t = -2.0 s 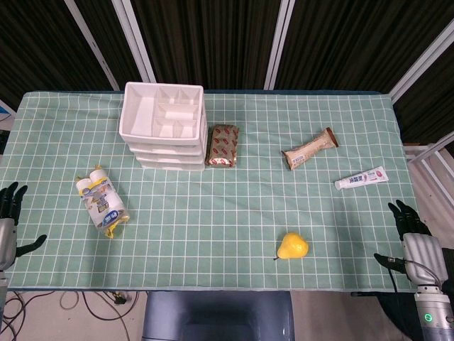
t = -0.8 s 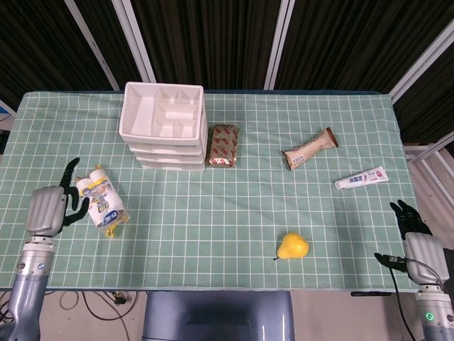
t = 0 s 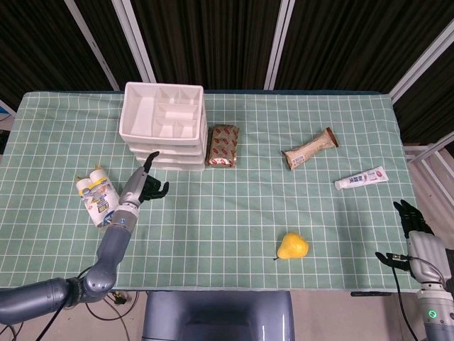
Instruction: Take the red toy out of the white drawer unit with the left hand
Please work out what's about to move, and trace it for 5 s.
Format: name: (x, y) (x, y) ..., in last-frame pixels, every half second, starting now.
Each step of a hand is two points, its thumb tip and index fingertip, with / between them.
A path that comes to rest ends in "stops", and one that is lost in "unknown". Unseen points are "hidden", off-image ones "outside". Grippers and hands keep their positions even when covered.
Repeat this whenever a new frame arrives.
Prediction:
clear plastic drawer: (166, 131) (166, 131) (167, 131) (169, 132) (170, 135) (170, 139) (170, 139) (170, 139) (170, 139) (171, 146) (175, 163)
left robot hand: (167, 183)/(158, 153) (180, 181)/(172, 152) (185, 178)/(178, 151) (186, 176)/(182, 153) (185, 178)/(186, 159) (184, 183)/(186, 165) (177, 182)/(180, 163) (166, 172)/(169, 154) (161, 170)/(164, 154) (162, 176)/(164, 163) (163, 188)/(166, 181)

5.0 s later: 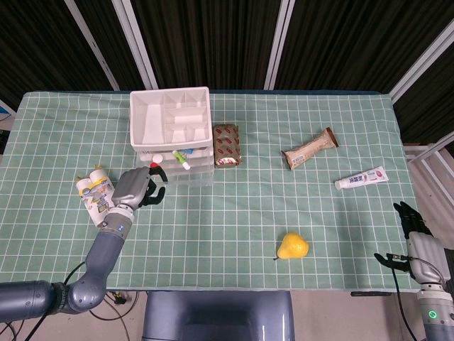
small red toy: (155, 168) (156, 174) (157, 175) (157, 175) (157, 175) (157, 175) (157, 175) (156, 175) (163, 176) (162, 199) (152, 223)
left robot hand: (163, 188)/(166, 181) (163, 195)/(166, 188) (169, 203)/(169, 178) (152, 183)/(153, 166) (146, 175)/(147, 162) (152, 179)/(154, 166) (154, 180)/(155, 168) (154, 179)/(156, 169) (160, 180)/(163, 169) (157, 204)/(162, 192) (148, 228)/(153, 217)

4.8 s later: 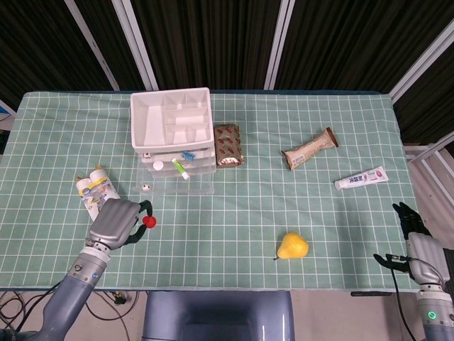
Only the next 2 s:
small red toy: (149, 222) (157, 225) (165, 228) stops
left robot hand: (144, 227)/(150, 215) (153, 229)/(158, 219) (162, 232)/(166, 223) (164, 239)/(168, 221) (157, 233)/(166, 204)

